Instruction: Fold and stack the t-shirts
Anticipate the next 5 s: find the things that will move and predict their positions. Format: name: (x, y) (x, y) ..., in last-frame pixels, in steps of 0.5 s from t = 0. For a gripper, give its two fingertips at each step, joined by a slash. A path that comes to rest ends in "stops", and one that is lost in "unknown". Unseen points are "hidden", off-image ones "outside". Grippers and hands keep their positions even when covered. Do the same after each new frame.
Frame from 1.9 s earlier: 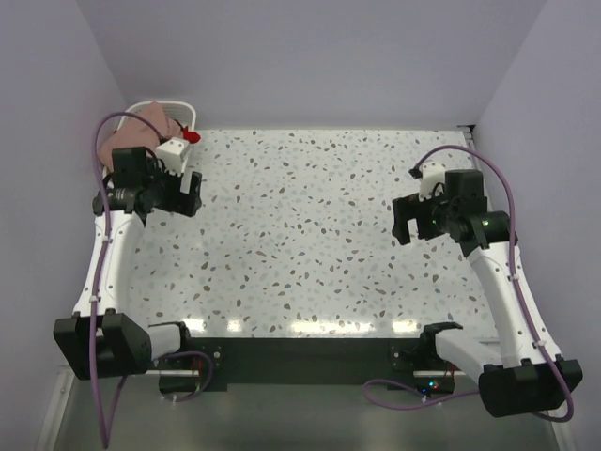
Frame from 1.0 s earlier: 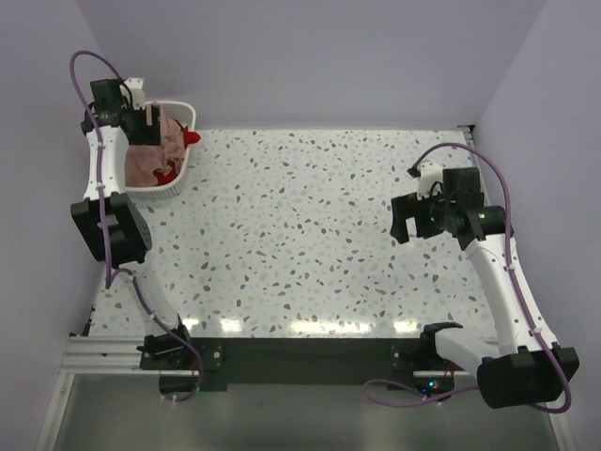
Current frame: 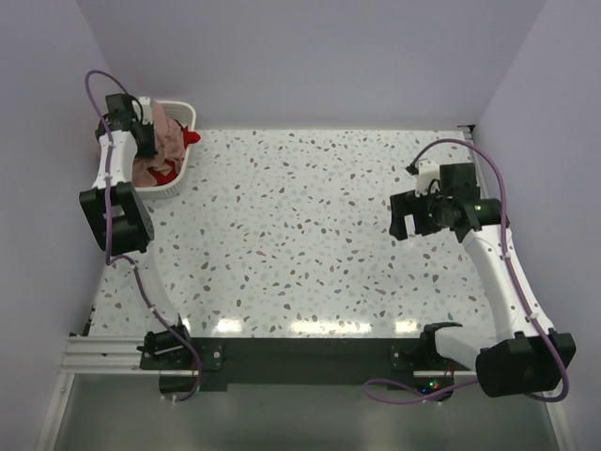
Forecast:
pink t-shirt: (146, 146) (148, 134) (187, 87) (270, 161) (301, 226) (304, 241) (305, 240) (312, 238) (315, 237) (305, 237) (296, 236)
robot's left gripper: (152, 156)/(153, 156) (126, 110)/(128, 110) (186, 18)/(188, 19) (194, 32)/(217, 42) (201, 199)/(222, 212) (264, 260)/(265, 285) (302, 283)/(294, 310) (298, 284)/(298, 284) (250, 200)/(250, 200) (225, 199)/(225, 199) (222, 199)/(222, 199)
robot's right gripper: (390, 230)/(420, 222) (390, 229)/(419, 221) (391, 228)/(420, 221) (397, 221)/(427, 216) (394, 237)/(420, 227) (380, 260)/(399, 250) (375, 259)/(393, 252) (385, 255)/(385, 255) (409, 214)/(409, 214) (392, 222)/(394, 222) (398, 230)/(407, 226)

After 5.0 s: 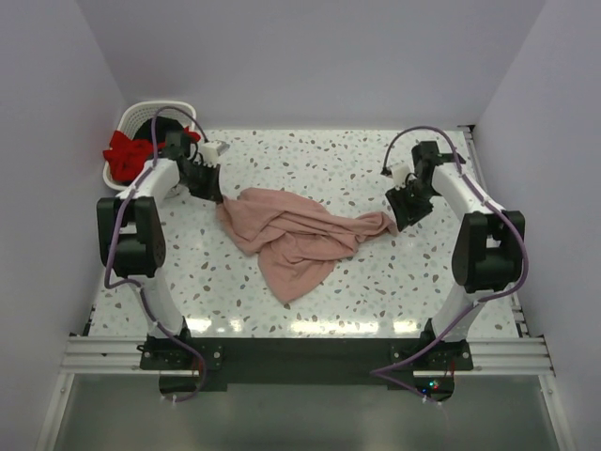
pink t-shirt: (296, 236) (291, 234) (291, 233) (291, 233) (291, 233) (291, 233) (291, 233) (291, 233) (292, 228) (296, 208) (302, 170)
robot's left gripper: (222, 201)/(222, 201) (222, 196)/(222, 196) (222, 191)/(223, 192) (215, 189)/(223, 191) (213, 203)/(223, 207) (212, 209)/(221, 211) (214, 204)/(220, 205) (215, 210)/(218, 210) (215, 207)/(215, 207) (195, 149)/(195, 149) (156, 112)/(156, 112)
robot's right gripper: (398, 229)/(408, 225) (390, 241)/(397, 237) (386, 231)/(393, 226) (385, 224)/(385, 224) (386, 224)/(386, 224) (388, 224)/(388, 224) (389, 224)/(389, 224) (389, 222)/(389, 222) (390, 221)/(390, 221) (406, 177)/(406, 177) (447, 129)/(447, 129)

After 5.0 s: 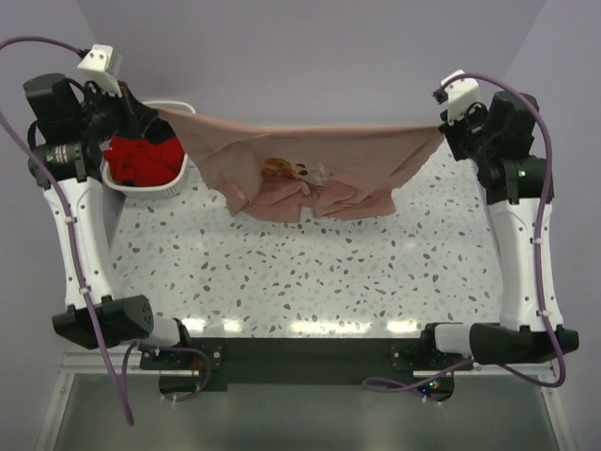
pink t-shirt: (302, 166) (314, 178) (311, 138) (308, 88) (315, 183) (319, 214) (319, 218) (320, 222) (324, 233) (324, 234) (326, 238)
robot's left gripper: (153, 110)/(153, 110) (131, 77)/(131, 77) (176, 53)/(176, 53) (104, 15)/(104, 15) (183, 211)/(183, 211) (180, 246)/(189, 256) (244, 272)/(245, 286) (269, 302)/(268, 309) (255, 212)/(260, 221) (229, 244)/(234, 250) (235, 275)/(237, 282)
robot's right gripper: (451, 129)/(451, 129) (496, 102)/(496, 102) (454, 56)/(454, 56) (550, 9)/(550, 9) (428, 227)/(428, 227) (425, 268)/(432, 244) (414, 252)/(423, 243) (415, 243)/(424, 236) (417, 242)/(425, 236) (413, 245)/(420, 240) (410, 231)/(418, 224)

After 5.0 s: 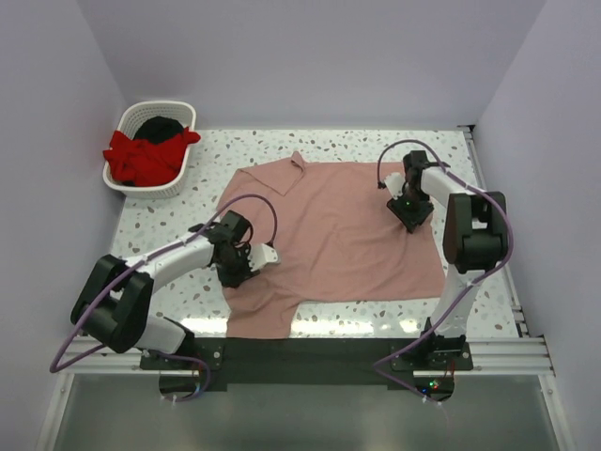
pink t-shirt: (326, 239) (326, 239) (327, 240) (327, 240) (327, 240) (327, 240) (326, 238) (325, 237) (324, 236) (320, 228) (314, 210)
robot's left gripper: (235, 280)/(237, 287) (260, 210)/(264, 219) (278, 185)/(282, 192) (281, 190)/(285, 196) (283, 192)/(286, 197) (284, 192)/(284, 192) (256, 132)/(257, 133) (232, 140)/(248, 151) (231, 206)/(244, 216) (224, 184)/(237, 190) (226, 164)/(242, 174)
robot's right gripper: (410, 231)/(418, 224) (416, 229)/(427, 220) (414, 252)/(424, 246) (417, 266)/(427, 259) (418, 266)/(427, 259) (418, 267)/(428, 260) (418, 267)/(428, 259) (414, 260)/(425, 252) (416, 271)/(426, 263) (414, 259)/(423, 252) (407, 236)/(419, 226)

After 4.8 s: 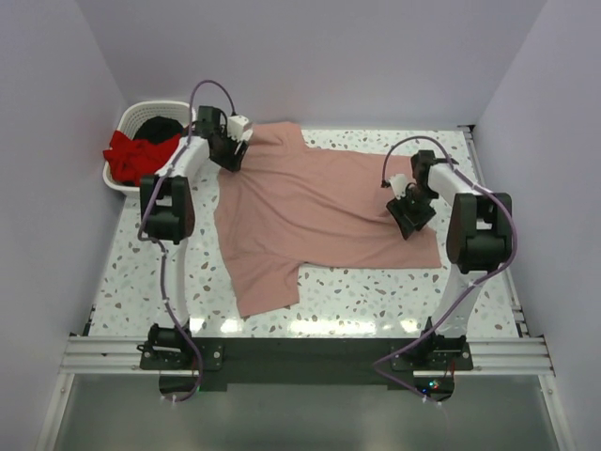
robot's left gripper: (225, 160)/(240, 168) (226, 195)/(238, 210) (233, 243)/(242, 259) (210, 239)/(220, 251) (216, 235)/(227, 249) (215, 245)/(224, 262) (222, 270)/(226, 288) (220, 263)/(223, 279) (217, 278)/(217, 278) (211, 270)/(211, 270) (216, 227)/(216, 227)
robot's right gripper: (405, 238)/(416, 230) (418, 256)/(426, 245) (421, 269)/(425, 259) (414, 272)/(419, 260) (412, 272)/(416, 261) (414, 275)/(416, 271) (415, 274)/(415, 274) (415, 276)/(415, 276) (419, 276)/(419, 276) (428, 283)/(428, 283) (424, 253)/(424, 253)

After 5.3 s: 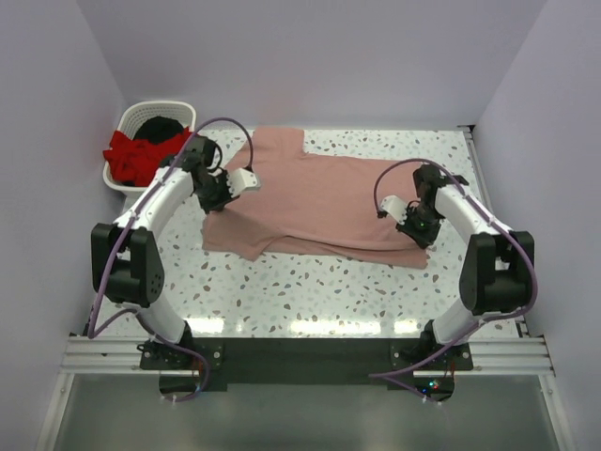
robot's left gripper: (221, 210)/(221, 210) (225, 204)/(225, 204) (226, 202)/(226, 202) (227, 201)/(227, 201) (227, 196)/(227, 196) (226, 198)/(226, 198) (220, 194)/(224, 203) (199, 207)/(209, 216) (203, 216)/(213, 223) stops
robot's right gripper: (422, 247)/(422, 247) (419, 236)/(419, 236) (419, 224)/(419, 224) (419, 224)/(419, 224) (418, 219)/(418, 219) (418, 216)/(418, 216) (416, 217)/(422, 207) (424, 234)/(434, 231) (417, 238)/(428, 238) (415, 243)/(425, 244) (418, 243)/(420, 244)

